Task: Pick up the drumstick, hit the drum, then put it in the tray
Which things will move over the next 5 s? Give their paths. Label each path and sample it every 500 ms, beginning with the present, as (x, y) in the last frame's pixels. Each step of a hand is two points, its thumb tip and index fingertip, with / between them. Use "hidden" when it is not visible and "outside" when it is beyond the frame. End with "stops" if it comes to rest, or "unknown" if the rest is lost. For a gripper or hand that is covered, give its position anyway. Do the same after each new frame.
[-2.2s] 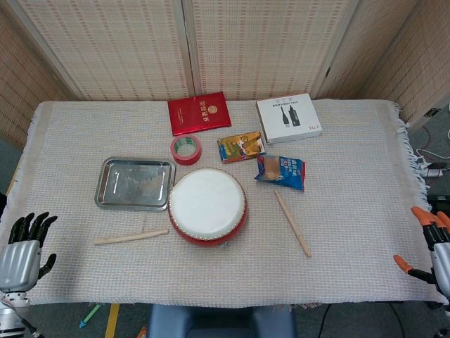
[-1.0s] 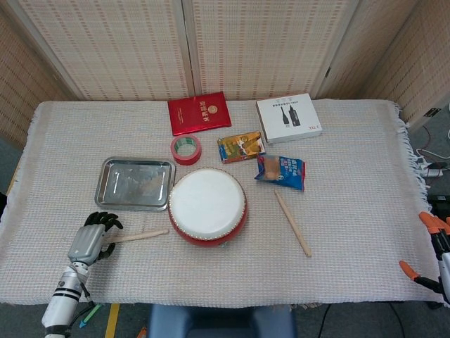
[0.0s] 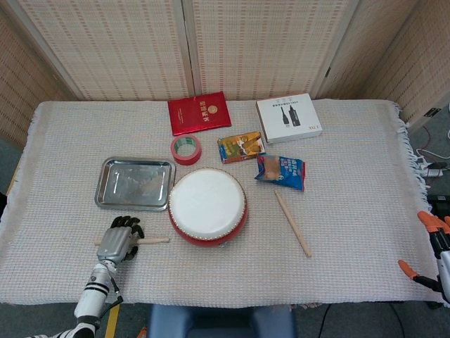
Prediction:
wooden drumstick: (131, 242) (132, 244) (133, 244) (134, 244) (132, 243) (126, 241) (124, 239) (127, 241) (131, 246) (135, 249) (138, 251)
left hand: (136, 247)/(143, 237) (141, 247)/(148, 240) (142, 249)/(147, 244) (141, 250)/(143, 243) (138, 247)/(137, 240) (131, 242)/(130, 235) (135, 241)/(130, 235) (143, 249)/(139, 241) (153, 261)/(146, 251) (157, 265)/(150, 257) (159, 267)/(151, 259)

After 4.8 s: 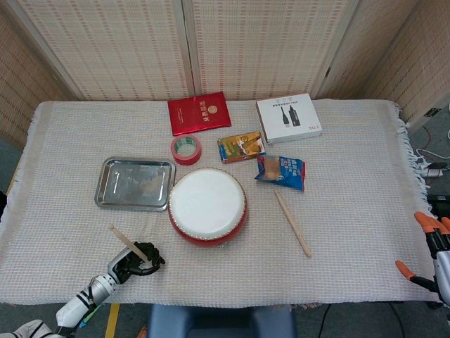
wooden drumstick: (136, 250) (141, 252) (141, 254) (141, 259) (144, 266) (146, 269) (144, 263) (135, 245) (134, 208) (162, 189) (164, 188)
left hand: (158, 266)/(150, 258) (161, 268)/(151, 261) (161, 266)/(148, 259) (164, 277)/(149, 268) (167, 286)/(150, 277) (165, 287)/(150, 281) (157, 274)/(147, 274) (150, 249)/(139, 249) (135, 213)/(138, 204) (162, 198)/(166, 189) (163, 197)/(167, 187)

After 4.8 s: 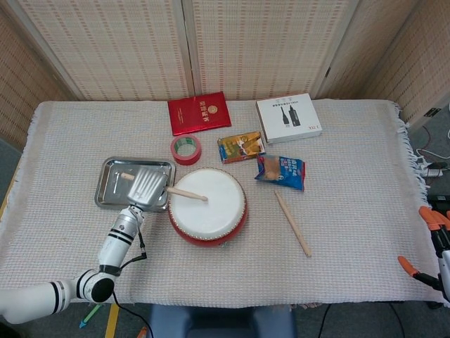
right hand: (399, 258)/(420, 208) (399, 258)/(420, 208) (401, 258)/(422, 209) (400, 258)/(421, 209) (400, 258)/(422, 210) (400, 258)/(422, 209) (400, 258)/(422, 209) (400, 258)/(422, 209) (399, 259)/(420, 210) (394, 261)/(411, 212) (389, 263)/(401, 214)

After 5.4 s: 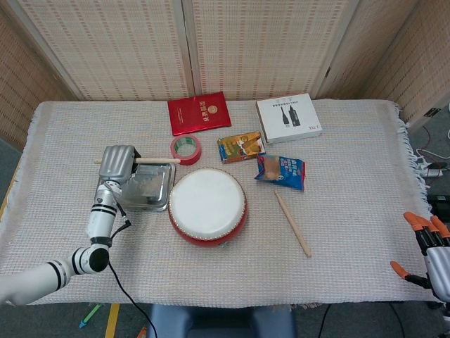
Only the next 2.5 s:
wooden drumstick: (137, 161) (136, 168) (142, 175) (145, 184) (147, 189) (148, 187)
left hand: (135, 168)/(139, 157) (135, 174)/(137, 165) (141, 180)/(146, 163) (143, 185)/(151, 149) (132, 182)/(138, 146) (95, 199)/(98, 164)
right hand: (392, 263)/(406, 213) (391, 260)/(405, 212) (393, 260)/(408, 212) (394, 261)/(410, 212) (399, 259)/(415, 211) (400, 257)/(417, 209)

